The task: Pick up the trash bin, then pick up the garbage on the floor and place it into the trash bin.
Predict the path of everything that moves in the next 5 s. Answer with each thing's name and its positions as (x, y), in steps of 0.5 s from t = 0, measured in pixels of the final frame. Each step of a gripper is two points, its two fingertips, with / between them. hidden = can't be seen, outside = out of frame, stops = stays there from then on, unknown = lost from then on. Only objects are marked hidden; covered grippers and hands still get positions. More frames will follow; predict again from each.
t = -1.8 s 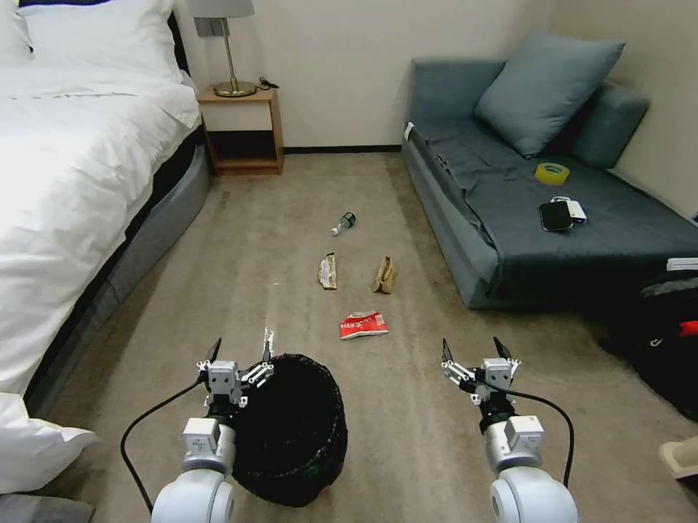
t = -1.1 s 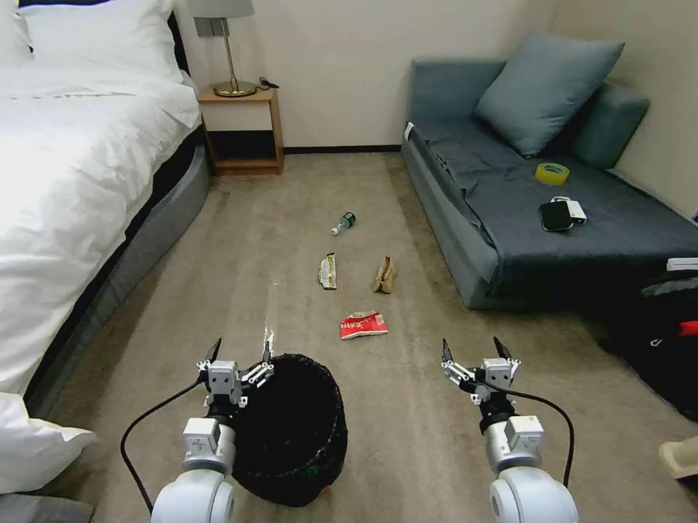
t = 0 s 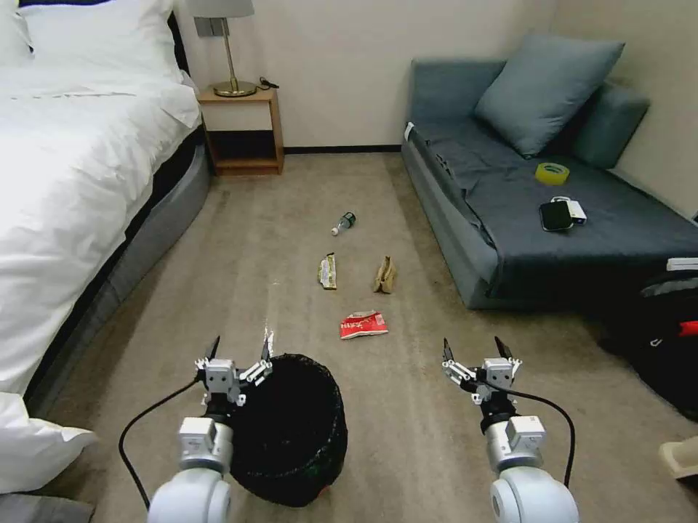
black lined trash bin: (280, 429) (280, 429) (280, 429) (280, 429) (281, 426) (282, 420) (283, 412) (280, 395) (263, 378) (263, 373) (261, 372)
robot's left gripper: (218, 342)/(267, 344) (186, 321)/(240, 319) (189, 369)/(240, 362) (196, 407)/(243, 396) (212, 413)/(250, 404) (230, 407)/(243, 404) (233, 395)/(235, 394) (227, 375)/(229, 374) (206, 362)/(208, 362) stops
robot's right gripper: (497, 341)/(447, 343) (574, 316)/(510, 312) (555, 329)/(496, 329) (551, 335)/(493, 331) (548, 334)/(492, 329) (550, 334)/(494, 328) (549, 337)/(492, 334) (545, 334)/(488, 336) (536, 329)/(479, 334) (534, 329)/(478, 335) (530, 331)/(474, 337)

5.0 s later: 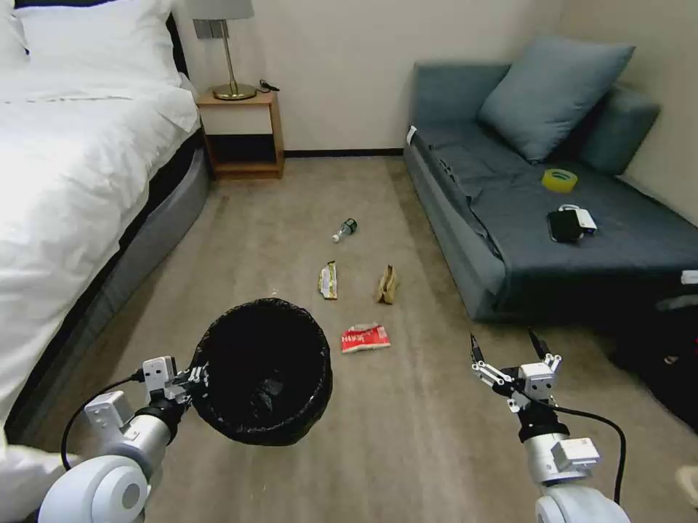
black lined trash bin: (261, 372) (259, 369) (255, 367) (243, 365) (232, 369) (222, 373) (212, 378) (204, 381) stops
red and white wrapper: (365, 338) (369, 390) (371, 444) (372, 455) stops
crumpled brown paper bag: (387, 285) (394, 323) (399, 361) (400, 368) stops
yellow and silver snack wrapper: (328, 281) (327, 317) (325, 352) (325, 360) stops
robot's left gripper: (210, 360)/(212, 359) (207, 357)/(209, 356) (202, 356)/(204, 355) (189, 356)/(191, 355) (180, 364)/(182, 363) (171, 369)/(173, 368) (157, 374)/(159, 373) (147, 379)/(149, 378) stops
robot's right gripper: (530, 331)/(474, 337) (529, 333)/(474, 339) (521, 337)/(467, 344) (467, 349)/(422, 356) (437, 370)/(401, 387) (421, 403)/(392, 421) (409, 415)/(385, 434) (414, 429)/(392, 448) (407, 437)/(386, 457) (395, 441)/(376, 460) (387, 448)/(380, 456)

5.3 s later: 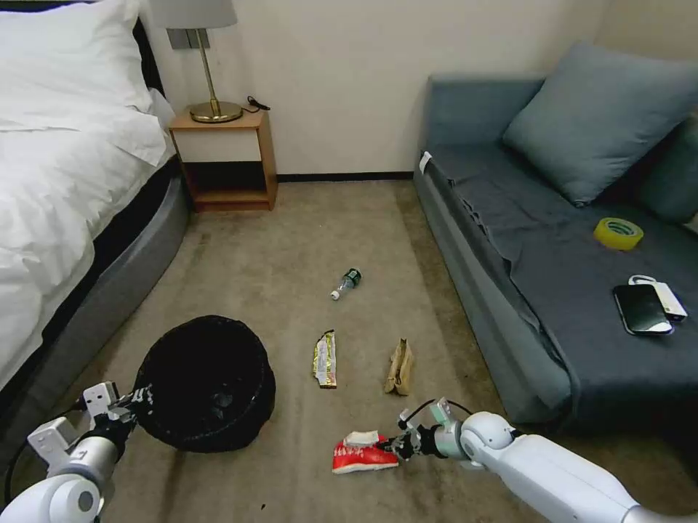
black lined trash bin: (205, 384) (232, 384) (272, 379) (320, 380) (328, 380) (321, 378) (293, 370) (259, 360) (249, 358) stops
red and white wrapper: (364, 453) (378, 329) (368, 253) (314, 297) (320, 349) (314, 404) (286, 397) (255, 389) (247, 387) stops
crumpled brown paper bag: (400, 368) (400, 368) (400, 368) (400, 368) (400, 368) (400, 368) (400, 368) (400, 368) (400, 368) (400, 368) (401, 386)
yellow and silver snack wrapper: (325, 360) (325, 360) (325, 360) hidden hidden hidden hidden (325, 360) (325, 360) (325, 360) (323, 376)
robot's left gripper: (152, 381)/(154, 380) (178, 378)/(180, 377) (228, 364)/(230, 364) (272, 360)/(273, 359) (279, 361)/(281, 361) (275, 361)/(276, 361) (247, 356)/(249, 355) (206, 350)/(208, 349) (197, 349)/(199, 348) stops
robot's right gripper: (383, 445)/(382, 446) (394, 340)/(394, 340) (389, 261)/(389, 261) (346, 304)/(346, 304) (347, 354)/(347, 354) (349, 349)/(339, 365) (407, 280)/(371, 310) (472, 298)/(424, 321) (472, 321)/(421, 340) stops

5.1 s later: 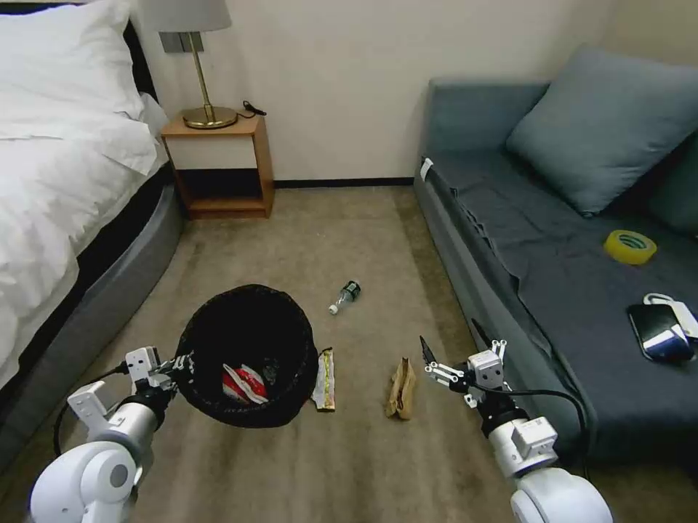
black lined trash bin: (245, 355) (239, 353) (232, 350) (226, 351) (220, 352) (214, 353) (218, 353) (225, 353) (245, 357) (271, 358) (284, 357)
red and white wrapper: (244, 385) (238, 382) (232, 379) (227, 379) (221, 380) (215, 381) (219, 381) (224, 381) (242, 384) (266, 383) (279, 382)
crumpled brown paper bag: (401, 390) (402, 395) (402, 400) (402, 401) (402, 401) (402, 401) (406, 376) (410, 346) (383, 299) (331, 269) (291, 290)
robot's left gripper: (193, 348)/(195, 347) (188, 346)/(190, 345) (184, 345)/(186, 345) (165, 339)/(167, 339) (163, 343)/(165, 342) (160, 348)/(162, 347) (159, 348)/(161, 348) (171, 347)/(173, 346) (196, 349)/(198, 348) (227, 344)/(229, 344) (240, 340)/(241, 340)
robot's right gripper: (475, 324)/(423, 341) (459, 321)/(411, 339) (432, 330)/(396, 341) (412, 371)/(379, 371) (431, 386)/(397, 386) (422, 401)/(389, 403) (408, 403)/(388, 404) (405, 372)/(401, 372) (390, 284)/(389, 284) (320, 263)/(319, 263) (282, 291)/(282, 291)

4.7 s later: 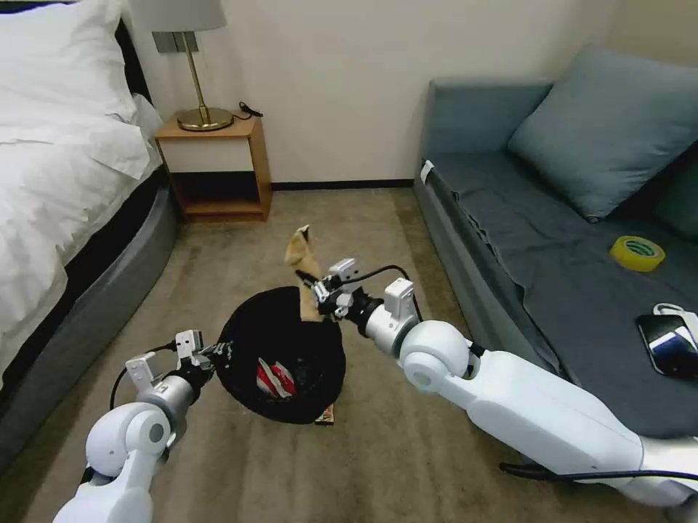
black lined trash bin: (280, 355) (286, 358) (284, 358) (280, 361) (263, 360) (216, 360) (181, 357) (164, 355) stops
red and white wrapper: (275, 379) (281, 384) (279, 384) (275, 385) (255, 384) (205, 387) (169, 386) (153, 384) stops
crumpled brown paper bag: (306, 273) (281, 302) (274, 319) (276, 347) (275, 379) (229, 381) (196, 378) (182, 374) stops
robot's left gripper: (236, 337)/(237, 337) (241, 341)/(242, 341) (238, 341)/(239, 340) (234, 343)/(236, 343) (220, 345)/(221, 345) (160, 352)/(162, 352) (123, 350)/(125, 349) (110, 349)/(112, 348) stops
robot's right gripper: (297, 278)/(297, 278) (278, 301)/(278, 301) (280, 310)/(263, 326) (277, 311)/(242, 344) (307, 284)/(273, 313) (347, 279)/(314, 302) (325, 338)/(294, 357) (342, 378)/(312, 392) (341, 385)/(312, 399) (333, 388)/(304, 405) (327, 388)/(311, 398)

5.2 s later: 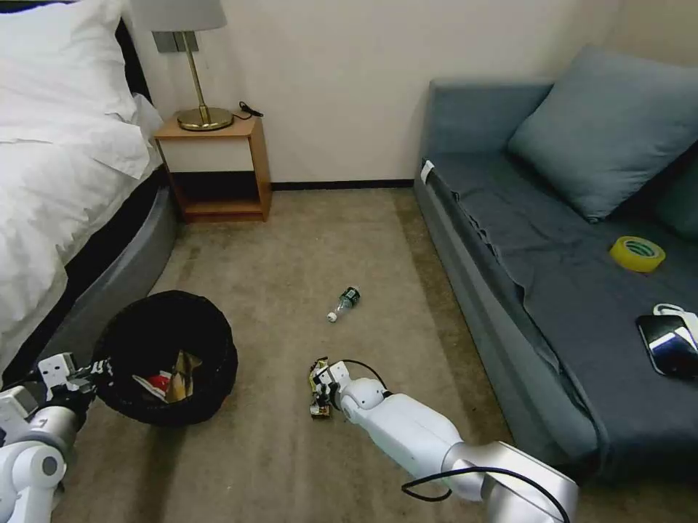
black lined trash bin: (165, 357) (168, 357) (188, 360) (221, 361) (248, 361) (250, 362) (253, 360) (248, 358) (239, 356) stops
red and white wrapper: (155, 386) (158, 386) (179, 387) (214, 390) (242, 389) (246, 390) (249, 389) (243, 388) (234, 385) stops
crumpled brown paper bag: (184, 376) (188, 376) (205, 378) (237, 381) (264, 380) (267, 381) (269, 381) (265, 379) (257, 377) stops
yellow and silver snack wrapper: (320, 388) (321, 379) (334, 317) (299, 281) (237, 294) (232, 317) (251, 331) (264, 353) (258, 351) stops
robot's left gripper: (109, 353)/(111, 353) (112, 353)/(114, 353) (133, 353)/(135, 352) (180, 353)/(181, 353) (198, 353)/(199, 352) (203, 354)/(204, 353) (204, 353)/(206, 352) (196, 354)/(198, 353) (187, 352)/(189, 351) stops
robot's right gripper: (325, 390)/(316, 396) (322, 388)/(322, 388) (334, 329)/(334, 329) (313, 235)/(313, 235) (244, 304)/(244, 304) (239, 330)/(236, 333) (267, 323)/(244, 344) (293, 300)/(267, 319) (401, 282)/(357, 301) (452, 298)/(401, 313) (460, 310)/(407, 323)

